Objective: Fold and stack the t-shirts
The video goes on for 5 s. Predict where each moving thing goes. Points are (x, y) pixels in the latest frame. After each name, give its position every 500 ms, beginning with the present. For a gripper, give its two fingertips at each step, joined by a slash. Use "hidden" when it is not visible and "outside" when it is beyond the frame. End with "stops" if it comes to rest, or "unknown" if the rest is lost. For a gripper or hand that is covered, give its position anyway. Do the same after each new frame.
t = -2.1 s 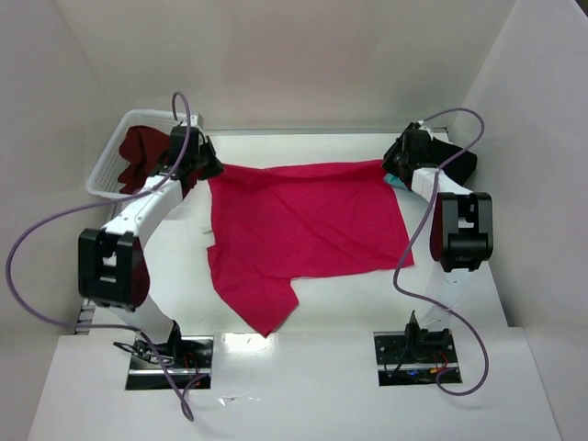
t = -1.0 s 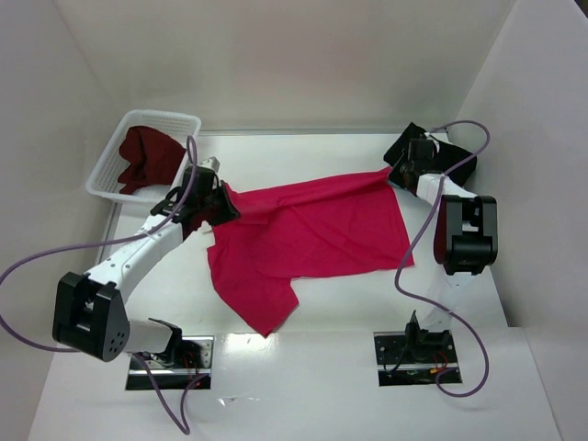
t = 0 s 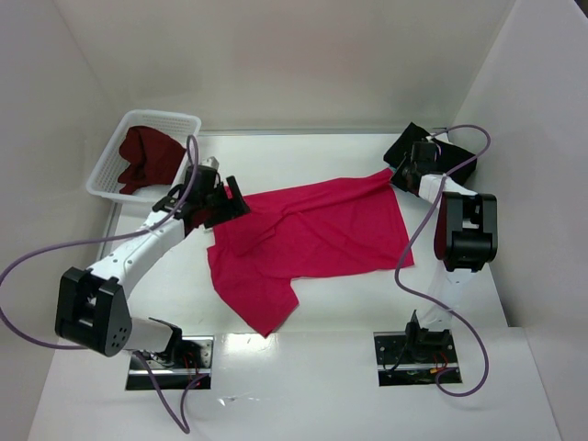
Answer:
robot's left gripper: (226, 218)/(249, 209) (215, 208)/(232, 199) (227, 199)/(227, 199) (212, 198)/(212, 198) (206, 186)/(206, 186) (205, 191)/(205, 191) (211, 197)/(211, 197) (212, 196)/(212, 196) (218, 220)/(219, 219) (211, 224)/(232, 215) (223, 240)/(242, 234)
robot's right gripper: (393, 181)/(393, 181) (392, 181)/(392, 181) (391, 181)/(391, 181) (395, 178)/(395, 178) (394, 193)/(394, 193) (393, 205)/(393, 205) (393, 211)/(393, 211) (397, 198)/(397, 198) (396, 200)/(396, 200) stops

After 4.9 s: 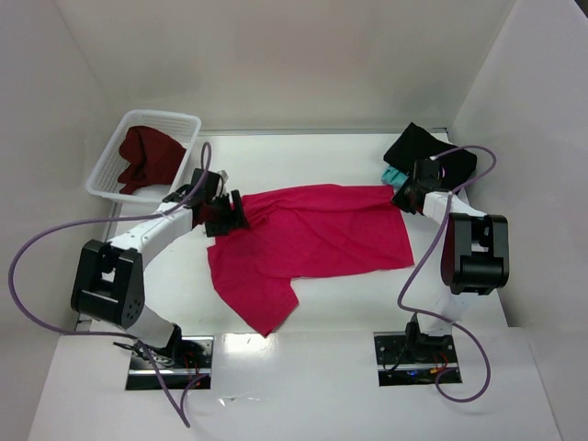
pink-red t-shirt: (300, 243) (300, 243) (300, 243) (300, 243) (301, 244) (301, 244) (299, 237) (294, 227) (293, 219) stops
robot's left gripper: (228, 233)/(248, 227) (222, 240)/(240, 235) (224, 233)/(235, 229) (231, 231)/(231, 231) (237, 213)/(237, 213) (233, 217)/(233, 217) (226, 176)/(226, 176) (221, 160)/(221, 160) (213, 176)/(213, 176) (219, 183)/(219, 183) (218, 208)/(230, 203)
robot's right gripper: (394, 202)/(394, 202) (394, 202)/(394, 202) (393, 204)/(393, 204) (393, 204)/(393, 204) (393, 203)/(393, 203) (395, 195)/(395, 195) (396, 173)/(396, 173) (399, 151)/(399, 151) (395, 143)/(395, 143) (385, 149)/(385, 149) (382, 149)/(382, 149)

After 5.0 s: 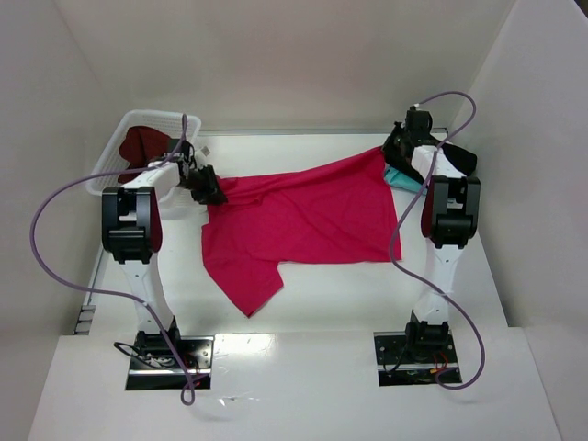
robot's left gripper: (221, 203)/(227, 201) (213, 209)/(227, 205) (217, 212)/(228, 209) (214, 205)/(223, 203) (218, 207)/(229, 205) (216, 214)/(225, 212) (221, 212)/(221, 212) (215, 213)/(223, 211) (216, 212)/(222, 211) (214, 211)/(222, 210) (220, 207)/(221, 207)

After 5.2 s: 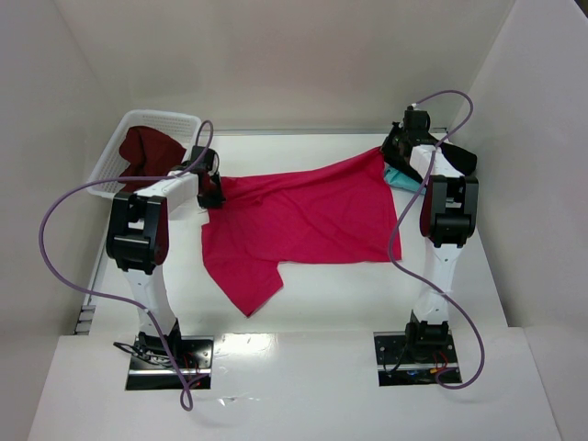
robot's left gripper: (220, 207)/(220, 207) (221, 191)/(221, 191) (222, 174)/(222, 174) (228, 193)/(228, 193) (220, 205)/(220, 205) (207, 179)/(207, 179) (215, 211)/(215, 211) (208, 215)/(221, 210) (230, 230)/(245, 226) (227, 226)/(241, 219) (224, 221)/(237, 214)
robot's right gripper: (380, 150)/(380, 150) (380, 150)/(380, 150) (380, 150)/(380, 150) (381, 161)/(381, 161) (382, 175)/(382, 175) (388, 159)/(388, 159) (388, 162)/(388, 162) stops

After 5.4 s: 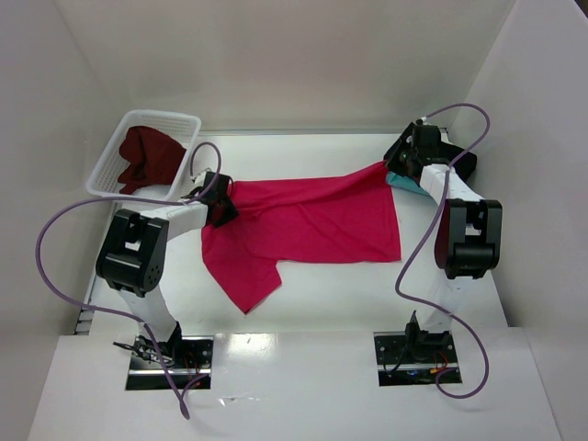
robot's left gripper: (225, 220)/(234, 215) (229, 216)/(229, 216) (224, 204)/(224, 204) (223, 219)/(231, 215) (222, 221)/(230, 217) (223, 214)/(223, 214) (219, 214)/(227, 210) (221, 213)/(227, 210) (225, 209)/(225, 209) (216, 191)/(216, 191) (207, 166)/(207, 166)
robot's right gripper: (385, 165)/(385, 165) (385, 165)/(385, 165) (385, 165)/(385, 165) (385, 165)/(385, 165) (385, 167)/(385, 167) (385, 168)/(385, 168) (385, 167)/(385, 167) (386, 167)/(386, 167) (386, 167)/(386, 167) (386, 166)/(386, 166) (389, 151)/(389, 151)

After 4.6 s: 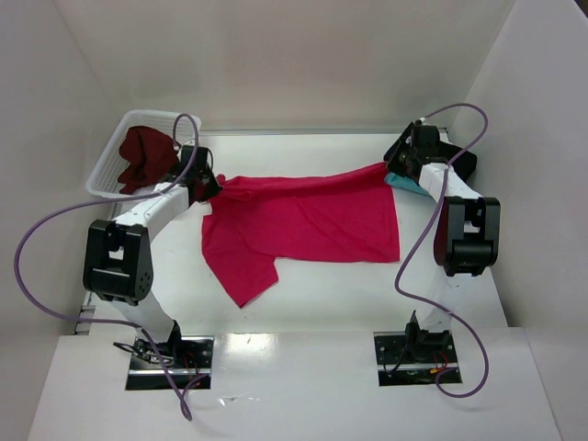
pink-red t-shirt: (291, 225) (291, 217) (290, 212) (289, 202) (288, 203) (288, 213) (288, 220) stops
robot's left gripper: (216, 191)/(216, 191) (207, 163)/(207, 163) (206, 145)/(206, 145) (210, 120)/(210, 120) (212, 122)/(212, 122) (210, 148)/(210, 148) (213, 190)/(213, 190) (228, 209)/(228, 209) (225, 217)/(225, 217) (228, 216)/(228, 216) (210, 203)/(232, 195)
robot's right gripper: (386, 166)/(386, 166) (389, 150)/(389, 150) (389, 148)/(389, 148) (385, 141)/(385, 141) (384, 146)/(384, 146) (389, 157)/(389, 157) (386, 188)/(386, 188) (387, 191)/(387, 191) (388, 193)/(388, 193) (388, 197)/(388, 197) (381, 190)/(399, 201)

